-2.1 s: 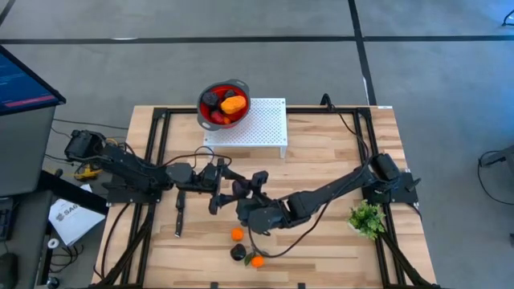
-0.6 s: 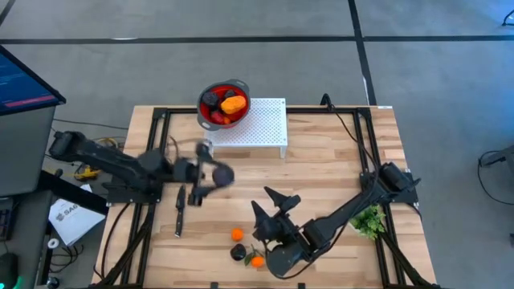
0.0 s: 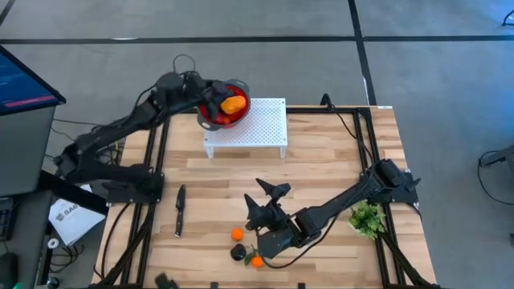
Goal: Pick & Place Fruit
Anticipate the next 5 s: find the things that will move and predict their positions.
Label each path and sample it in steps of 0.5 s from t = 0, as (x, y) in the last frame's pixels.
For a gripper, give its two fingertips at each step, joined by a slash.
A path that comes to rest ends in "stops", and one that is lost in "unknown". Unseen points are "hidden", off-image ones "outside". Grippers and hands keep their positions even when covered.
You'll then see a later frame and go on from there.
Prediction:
small orange: (237, 234) (237, 234) (237, 234) (237, 234) (237, 234) (237, 234) (237, 234) (237, 234) (237, 233) (238, 233) (233, 184)
robot's left gripper: (218, 82)/(227, 94) (217, 80)/(227, 90) (217, 81)/(228, 91) (215, 93)/(221, 109) (230, 176)/(222, 196) (229, 218)/(220, 235) (240, 225)/(236, 242) (241, 227)/(237, 243) (242, 228)/(238, 240) (242, 230)/(238, 240) (242, 189)/(242, 201)
robot's right gripper: (246, 194)/(257, 180) (245, 196)/(257, 181) (245, 196)/(257, 181) (245, 198)/(254, 183) (272, 200)/(283, 186) (265, 204)/(275, 189) (265, 214)/(274, 198) stops

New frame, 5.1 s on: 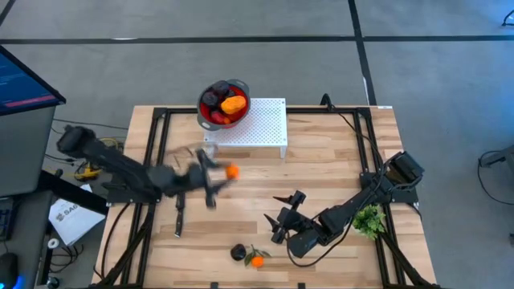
small orange: (232, 172) (215, 117) (214, 106) stops
round black fruit: (238, 252) (238, 252) (238, 252) (238, 252) (238, 252) (238, 252) (239, 251) (240, 249) (242, 247) (232, 171) (226, 121)
robot's left gripper: (233, 164)/(236, 176) (209, 104)/(217, 111) (214, 103)/(221, 109) (211, 100)/(223, 109) (222, 121)/(226, 136) (237, 201)/(232, 218) (238, 240)/(230, 258) (245, 241)/(237, 259) (245, 241)/(239, 254) (239, 172)/(242, 188) (222, 112)/(231, 124)
robot's right gripper: (265, 214)/(273, 198) (263, 210)/(272, 194) (263, 210)/(272, 194) (263, 210)/(272, 194) (264, 213)/(272, 197) (277, 220)/(285, 204) (275, 216)/(283, 200) (275, 216)/(283, 200) (275, 216)/(283, 200) (274, 214)/(282, 198) (272, 210)/(281, 195)

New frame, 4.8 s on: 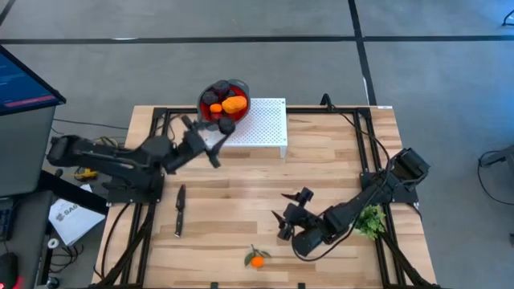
round black fruit: (226, 126) (226, 113) (224, 112) (230, 116) stops
tangerine with leaves: (256, 258) (256, 258) (256, 258) (256, 258) (256, 258) (256, 258) (256, 258) (256, 258) (257, 259) (257, 254) (255, 242)
robot's left gripper: (222, 120)/(231, 133) (221, 108)/(231, 119) (218, 107)/(229, 116) (217, 106)/(230, 118) (221, 115)/(229, 132) (235, 190)/(231, 206) (233, 216)/(233, 228) (253, 243)/(249, 254) (257, 240)/(254, 249) (258, 247)/(255, 252) (258, 243)/(258, 243)
robot's right gripper: (273, 211)/(281, 195) (271, 211)/(280, 196) (271, 211)/(280, 196) (271, 211)/(280, 196) (270, 214)/(278, 198) (270, 257)/(262, 241) (269, 247)/(262, 236) (281, 263)/(278, 256) (286, 273)/(284, 268) (283, 269)/(282, 264) (290, 273)/(289, 268)

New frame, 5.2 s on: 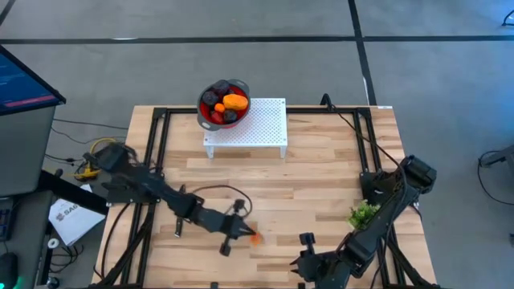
tangerine with leaves: (254, 238) (231, 214) (233, 217) (233, 217) (233, 217) (233, 218) (233, 218) (233, 216) (236, 211) (239, 180) (219, 120)
robot's left gripper: (256, 234)/(256, 234) (240, 198)/(240, 198) (229, 233)/(229, 235) (221, 218)/(224, 227) (222, 223)/(223, 227) (226, 217)/(226, 217) (220, 222)/(221, 229) (222, 219)/(225, 227) (224, 226)/(224, 226) (232, 184)/(232, 184) (208, 127)/(208, 127)
robot's right gripper: (292, 271)/(291, 266) (291, 267)/(290, 263) (290, 267)/(290, 262) (289, 265)/(288, 260) (288, 265)/(288, 260) (286, 262)/(286, 257) (287, 263)/(287, 258) (286, 261)/(286, 256) stops

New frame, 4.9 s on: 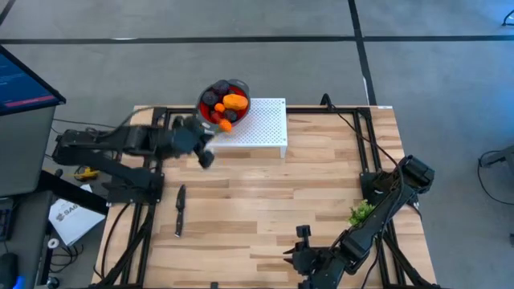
tangerine with leaves: (223, 126) (212, 108) (209, 101) (209, 107) (206, 110) stops
robot's left gripper: (213, 135)/(213, 135) (199, 106)/(199, 106) (199, 102)/(199, 102) (200, 105)/(200, 107) (202, 106)/(201, 111) (197, 101)/(204, 113) (218, 152)/(219, 159) (223, 191)/(223, 195) (203, 230)/(203, 230) (182, 238)/(183, 239) (182, 236)/(184, 239)
robot's right gripper: (285, 259)/(284, 254) (284, 257)/(283, 253) (283, 257)/(283, 252) (283, 257)/(283, 253) (283, 257)/(283, 253) (281, 259)/(280, 254) (287, 237)/(287, 235) (300, 194)/(300, 194) (295, 199)/(295, 199) (283, 201)/(283, 201) (281, 202)/(281, 202)

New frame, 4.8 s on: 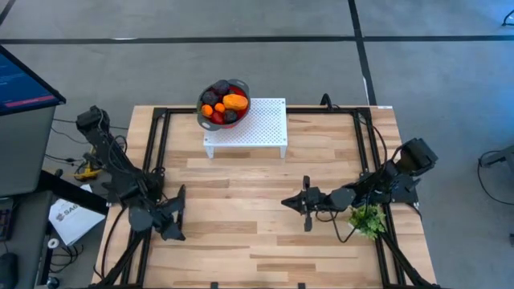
black knife: (180, 210) (180, 210) (180, 210) (180, 210) (180, 210) (185, 208) (196, 204) (208, 201) (229, 196) (246, 198) (249, 202)
robot's left gripper: (182, 236)/(184, 240) (175, 238)/(176, 239) (182, 214)/(182, 214) (184, 212)/(184, 212) (173, 218)/(179, 222) (170, 215)/(181, 219) (171, 214)/(175, 216) (188, 206)/(191, 208) (227, 205)/(229, 209) (250, 203)/(250, 209) (253, 206)/(252, 213)
robot's right gripper: (281, 203)/(281, 203) (281, 202)/(281, 202) (281, 202)/(281, 202) (281, 203)/(281, 203) (281, 203)/(281, 203) (281, 204)/(281, 203) (281, 204)/(281, 204) (282, 207)/(282, 207) (279, 215)/(279, 215) (262, 212)/(265, 198) (251, 225)/(253, 205)

